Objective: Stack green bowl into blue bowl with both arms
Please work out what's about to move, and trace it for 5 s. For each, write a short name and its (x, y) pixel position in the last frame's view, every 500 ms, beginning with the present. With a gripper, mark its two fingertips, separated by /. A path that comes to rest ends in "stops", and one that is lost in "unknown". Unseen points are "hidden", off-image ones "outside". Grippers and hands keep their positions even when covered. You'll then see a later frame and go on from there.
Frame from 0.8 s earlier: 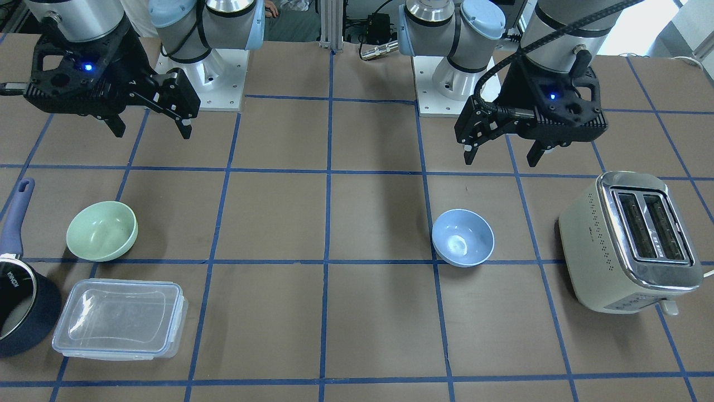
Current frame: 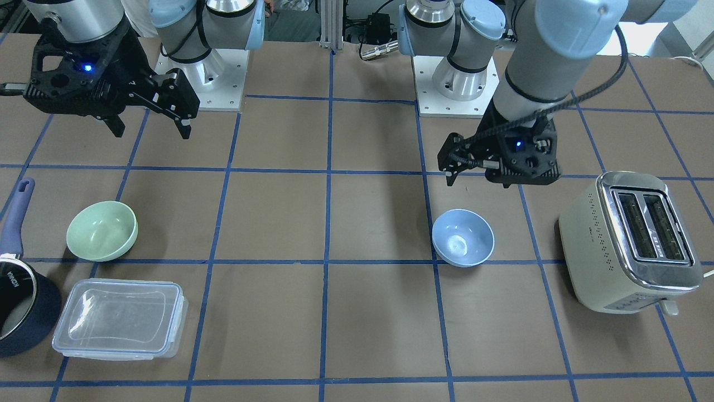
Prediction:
green bowl: (102, 231) (102, 231) (102, 231) (102, 231) (102, 231) (102, 231) (102, 231) (102, 231) (111, 227) (124, 221) (207, 229)
blue bowl: (463, 238) (463, 238) (445, 237) (424, 236) (401, 236) (358, 244) (328, 251) (319, 256) stops
robot's left gripper: (502, 183)/(451, 181) (463, 222)/(423, 221) (451, 233)/(414, 231) (427, 237)/(422, 237) (368, 240)/(365, 241) (313, 253)/(310, 253) (300, 259)/(296, 259) (348, 258)/(308, 260) (429, 224)/(374, 224) (529, 172)/(469, 169) (533, 161)/(477, 160)
robot's right gripper: (185, 134)/(125, 133) (186, 136)/(126, 135) (185, 138)/(126, 136) (164, 141)/(104, 140) (99, 146)/(40, 151) (59, 176)/(10, 184) (87, 212)/(46, 218) (94, 232)/(67, 236) (79, 235)/(77, 235) (103, 226)/(101, 226) (202, 223)/(200, 223)

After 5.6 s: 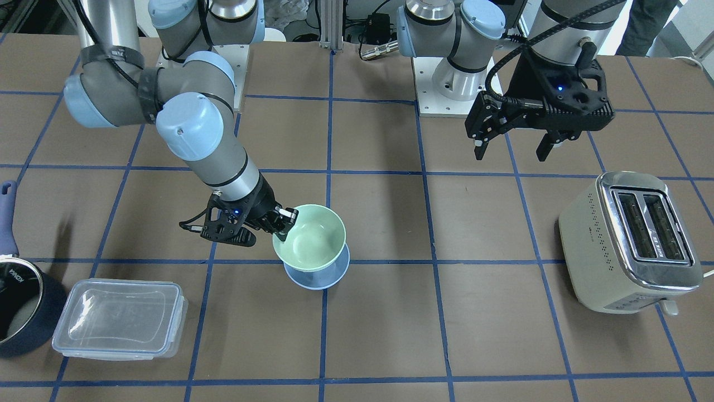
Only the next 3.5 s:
green bowl: (310, 238) (312, 244) (315, 251) stops
robot's right gripper: (284, 235)/(282, 234) (290, 245)/(288, 245) (292, 249)/(267, 246) (250, 218)/(204, 211) (185, 166)/(126, 163) (140, 136)/(76, 133) (145, 134)/(82, 132) (146, 133)/(83, 131)

